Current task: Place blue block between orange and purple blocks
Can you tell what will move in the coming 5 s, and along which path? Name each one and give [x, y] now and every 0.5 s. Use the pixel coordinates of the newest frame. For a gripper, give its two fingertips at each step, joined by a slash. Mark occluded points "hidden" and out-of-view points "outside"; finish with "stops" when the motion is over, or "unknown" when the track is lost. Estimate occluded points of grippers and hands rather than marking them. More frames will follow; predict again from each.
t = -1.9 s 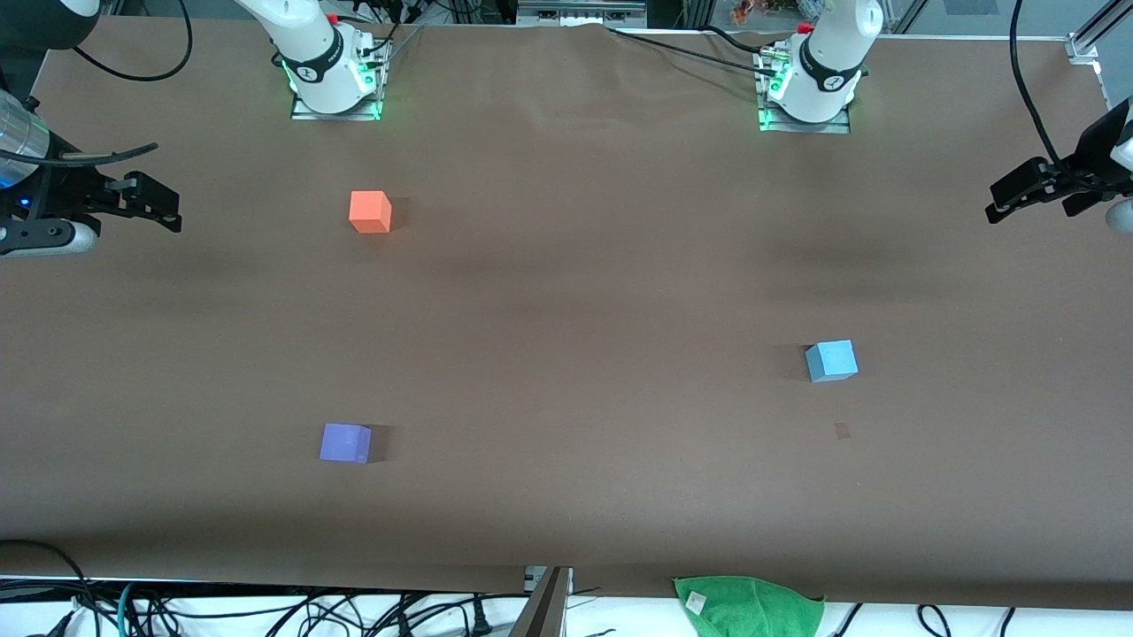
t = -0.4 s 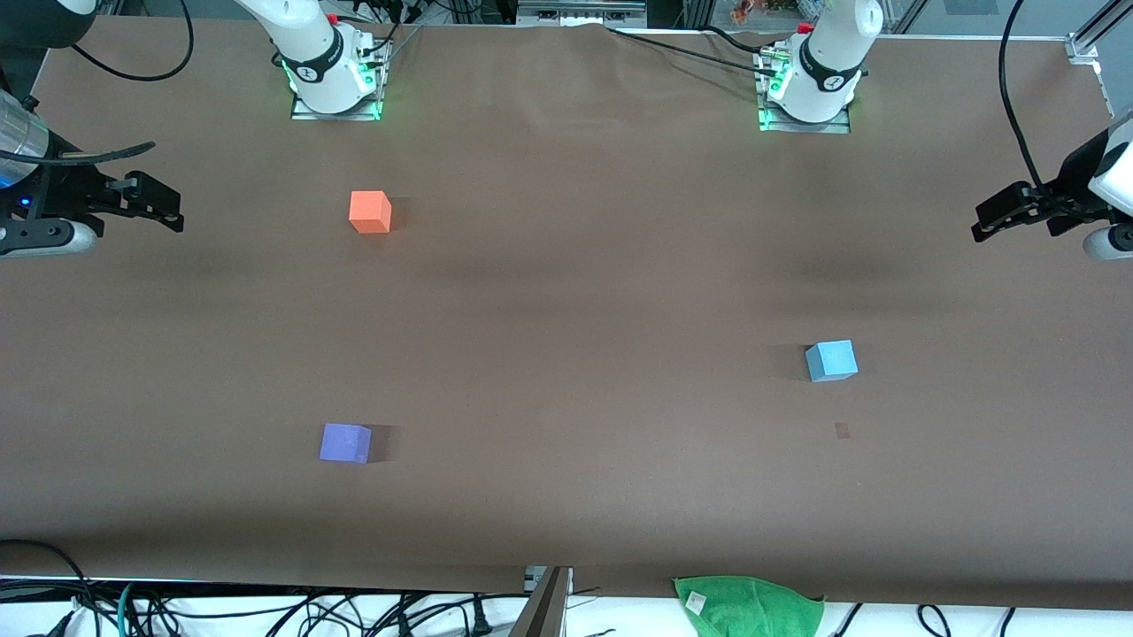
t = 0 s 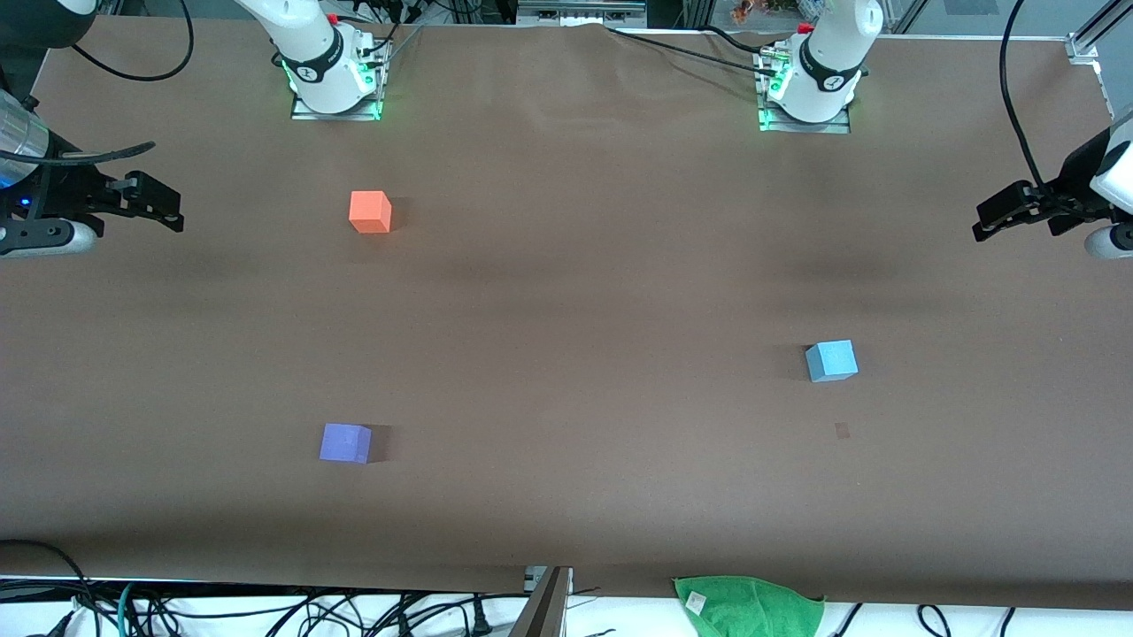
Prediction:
light blue block: [830, 361] [830, 361] [830, 361] [830, 361] [830, 361] [830, 361] [830, 361] [830, 361] [832, 368] [743, 341] [619, 300]
robot's left gripper: [978, 233]/[1048, 227] [994, 226]/[1067, 221] [973, 260]/[1043, 256] [937, 286]/[1003, 283] [871, 337]/[926, 335] [814, 344]/[863, 340] [814, 353]/[861, 348] [808, 354]/[853, 350] [819, 364]/[848, 362] [743, 337]/[775, 340] [593, 278]/[622, 282]

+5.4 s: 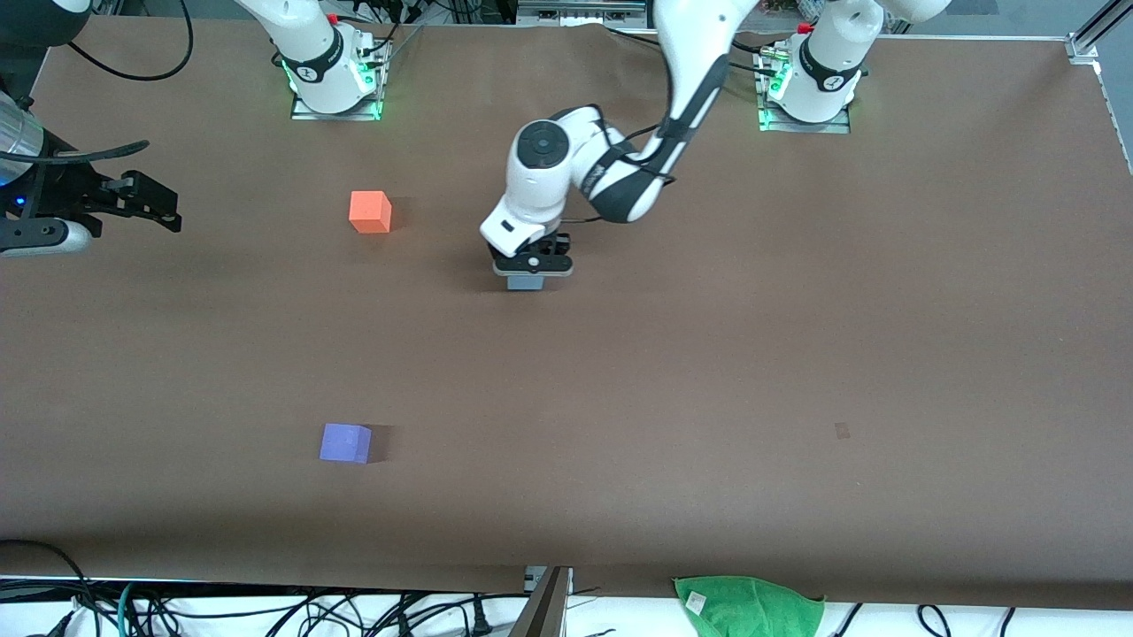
robot's left gripper: [509, 263]/[538, 263] [490, 265]/[526, 263] [529, 272]/[580, 261] [729, 227]/[791, 217] [902, 208]/[968, 207] [910, 228]/[978, 227] stops
robot's right gripper: [103, 229]/[175, 225] [103, 229]/[175, 225] [103, 230]/[175, 225] [101, 230]/[173, 226] [103, 230]/[175, 226] [137, 241]/[204, 234] [171, 258]/[234, 250] [283, 281]/[344, 276] [387, 295]/[443, 294] [451, 296]/[503, 297] [475, 291]/[524, 290]

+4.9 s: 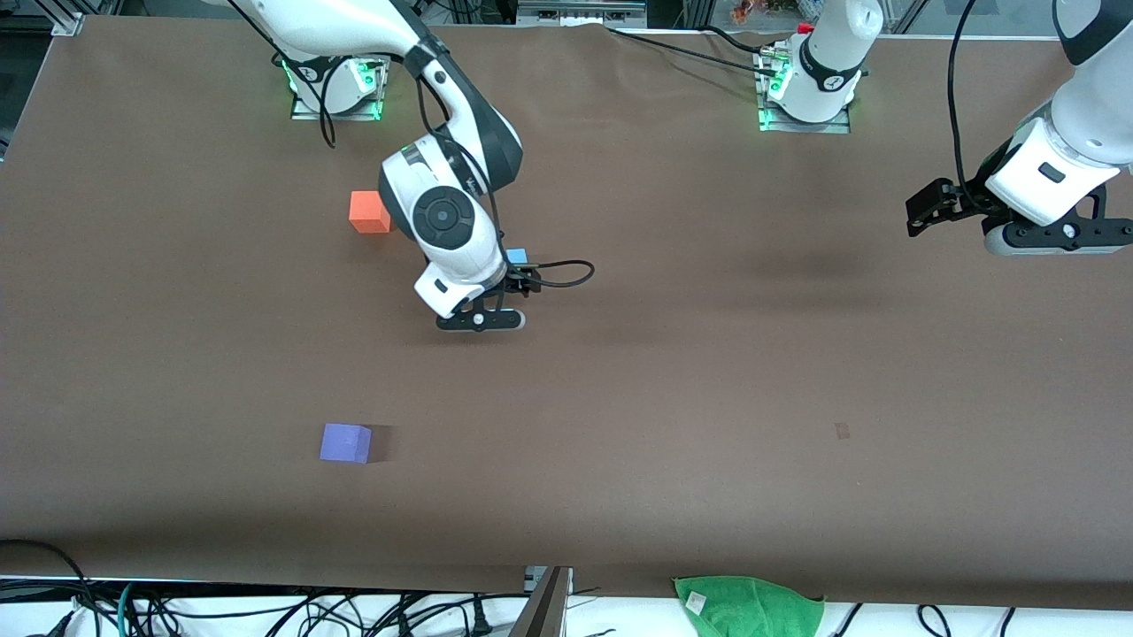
light blue block: [510, 269] [510, 269] [510, 269] [510, 269] [510, 269] [510, 269] [458, 295] [377, 311] [351, 317] stops
robot's right gripper: [473, 294]/[522, 293] [474, 274]/[521, 272] [480, 254]/[526, 253] [482, 260]/[528, 260] [482, 265]/[527, 265] [492, 267]/[521, 267] [460, 285]/[490, 285] [337, 308]/[370, 310] [326, 305]/[357, 308] [332, 310]/[363, 313] [334, 311]/[363, 314]

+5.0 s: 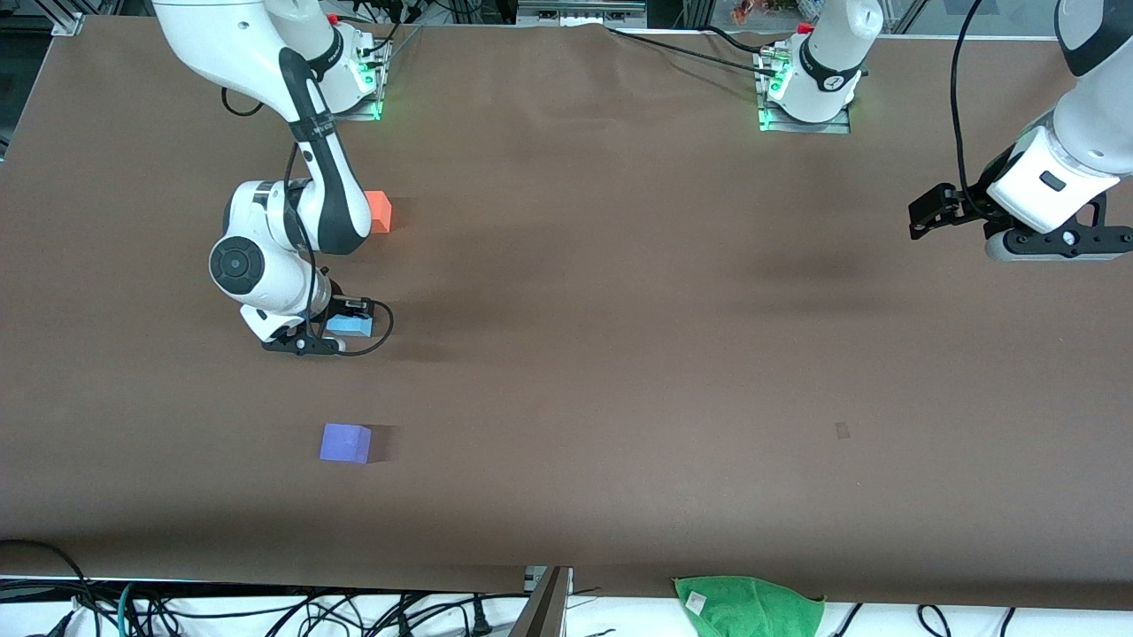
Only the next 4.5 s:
robot's left gripper: [915, 232]/[983, 231] [915, 232]/[983, 232] [915, 232]/[983, 232] [915, 232]/[983, 232] [915, 231]/[983, 230] [933, 214]/[1004, 213] [929, 216]/[999, 215] [937, 218]/[1006, 216] [954, 220]/[1023, 215] [957, 218]/[1026, 213]
robot's right gripper: [334, 311]/[363, 314] [336, 313]/[364, 315] [326, 314]/[373, 316] [269, 300]/[325, 296] [208, 266]/[269, 257] [166, 232]/[230, 224] [154, 228]/[221, 212] [69, 198]/[145, 189] [111, 193]/[184, 188] [107, 193]/[180, 189]

